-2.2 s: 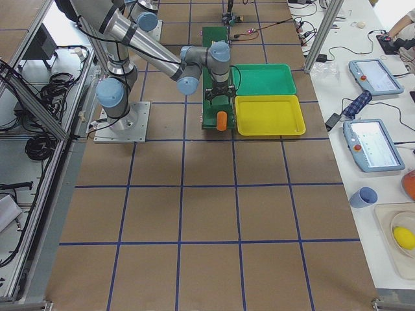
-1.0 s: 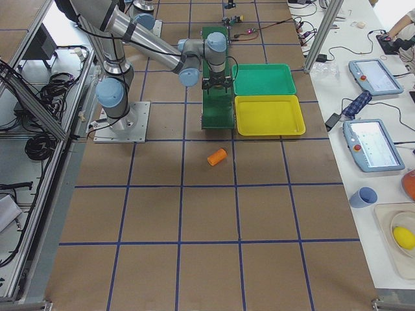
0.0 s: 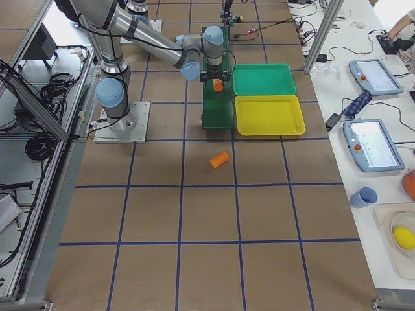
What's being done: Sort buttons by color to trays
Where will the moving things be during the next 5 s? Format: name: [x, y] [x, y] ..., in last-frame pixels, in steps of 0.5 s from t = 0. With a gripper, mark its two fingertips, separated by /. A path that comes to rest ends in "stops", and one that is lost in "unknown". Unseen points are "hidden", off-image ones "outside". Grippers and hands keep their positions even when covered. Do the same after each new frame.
orange cylinder with white print: [218, 84] [218, 86] [219, 89] [219, 93] [219, 95] [219, 97] [219, 100] [219, 103] [219, 106] [219, 108] [219, 111]
yellow push button: [227, 20] hidden hidden [217, 30] [217, 31] [217, 33] [217, 34] hidden hidden hidden hidden
robot's left gripper: [227, 17]/[226, 19] [222, 22]/[221, 25] [222, 27]/[220, 29] [220, 27]/[217, 31] [224, 18]/[221, 24] [233, 3]/[230, 10] [239, 6]/[237, 14] [240, 12]/[238, 19] [239, 16]/[238, 22] [238, 17]/[237, 21] [234, 8]/[234, 12]
robot's right gripper: [206, 87]/[223, 86] [209, 84]/[225, 84] [212, 91]/[229, 90] [211, 96]/[228, 95] [210, 95]/[226, 94] [209, 100]/[226, 99] [209, 99]/[226, 98] [209, 102]/[226, 101] [209, 101]/[225, 100] [210, 96]/[226, 98] [212, 90]/[227, 96]

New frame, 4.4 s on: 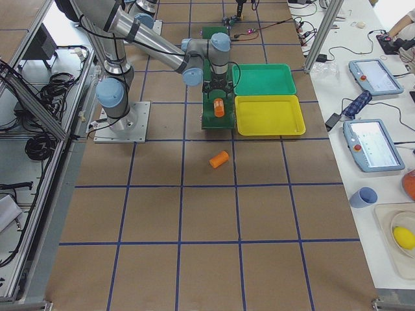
plain orange cylinder: [219, 159] [219, 159] [219, 159] [219, 159] [219, 159] [220, 162] [222, 166] [226, 179] [230, 191] [234, 201] [234, 204]
orange cylinder with white print: [219, 108] [219, 110] [219, 113] [219, 116] [220, 120] [218, 133] [216, 151] [211, 150] [207, 149] stops
yellow push button: hidden hidden hidden hidden [219, 79] [219, 81] [220, 84] [220, 86] [219, 88] [221, 90] [229, 89]
robot's left gripper: [238, 18]/[238, 22] [236, 10]/[235, 14] [229, 10]/[228, 13] [222, 21]/[221, 24] [221, 25]/[219, 28] [222, 26]/[220, 29] [226, 14]/[222, 20] [228, 4]/[225, 11] [229, 7]/[226, 14] [228, 16]/[223, 21] [228, 21]/[224, 25]
robot's right gripper: [209, 97]/[226, 98] [211, 92]/[227, 96] [213, 84]/[225, 94] [212, 79]/[222, 90] [215, 75]/[223, 87] [214, 77]/[226, 86] [213, 80]/[228, 86] [211, 87]/[228, 88] [211, 89]/[227, 87] [212, 91]/[225, 89] [215, 93]/[222, 92]

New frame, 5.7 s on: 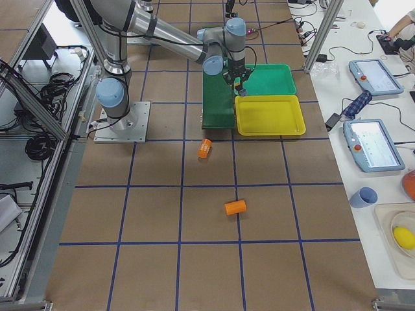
yellow push button: [240, 89] [247, 98] [254, 107] stops
green push button: hidden hidden [217, 69] [218, 71] [218, 74] [219, 76] [219, 78] [219, 80] [220, 82] [225, 81] [248, 73]
robot's left gripper: [229, 16]/[228, 18] [226, 13]/[225, 15] [218, 21]/[218, 24] [218, 24]/[218, 27] [216, 23]/[216, 28] [221, 8]/[221, 14] outside outside stops
robot's right gripper: [236, 89]/[243, 88] [250, 96]/[258, 95] [241, 92]/[258, 93] [232, 85]/[247, 92] [219, 82]/[230, 93] [215, 77]/[221, 91] [218, 73]/[221, 87] [218, 73]/[222, 86] [220, 80]/[221, 86] [231, 77]/[234, 82] [248, 71]/[251, 76]

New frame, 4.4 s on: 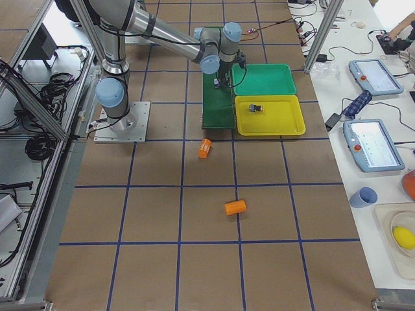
green push button: [220, 83] [242, 75] [248, 76] [246, 80] stops
yellow push button: hidden [220, 60] [220, 62] [220, 64] hidden hidden hidden hidden [222, 78] [222, 80] [222, 83]
robot's right gripper: [226, 79]/[228, 85] [245, 71]/[247, 77] [250, 71]/[253, 78] [245, 68]/[251, 81] [236, 72]/[242, 85] [230, 79]/[235, 91] [224, 84]/[227, 96] [219, 84]/[220, 97] [217, 78]/[217, 90] stops

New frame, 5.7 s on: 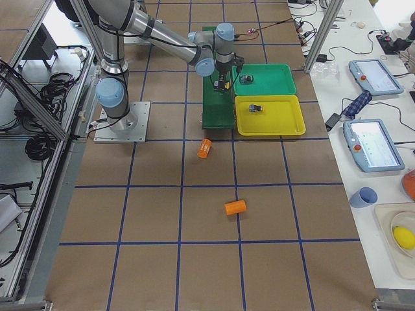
yellow push button: [222, 86] [235, 94] [249, 102] [254, 108] [253, 112] [252, 116] stops
green push button: hidden hidden hidden hidden hidden hidden [222, 80] [223, 82] [223, 84] [223, 87] [223, 89]
robot's right gripper: [224, 84]/[222, 91] [231, 85]/[230, 90] [251, 92]/[250, 97] [257, 105]/[257, 111] [255, 103]/[256, 115] [243, 99]/[243, 112] [234, 91]/[234, 103] [229, 84]/[230, 97] [222, 83]/[223, 96] [219, 83]/[220, 95] [218, 84]/[219, 97]

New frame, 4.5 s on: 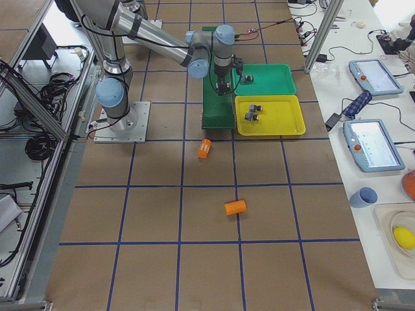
green push button: [223, 87] [223, 89] [224, 92] [226, 92] [237, 89] [246, 86] [253, 87] [257, 87] stops
robot's right gripper: [219, 83]/[220, 95] [218, 84]/[219, 97] [220, 87]/[221, 99] [221, 92]/[221, 97] [226, 89]/[226, 95] [248, 83]/[249, 89] [254, 78]/[255, 84] [251, 72]/[254, 84] [242, 62]/[245, 74] [231, 46]/[233, 58] [226, 44]/[228, 56]

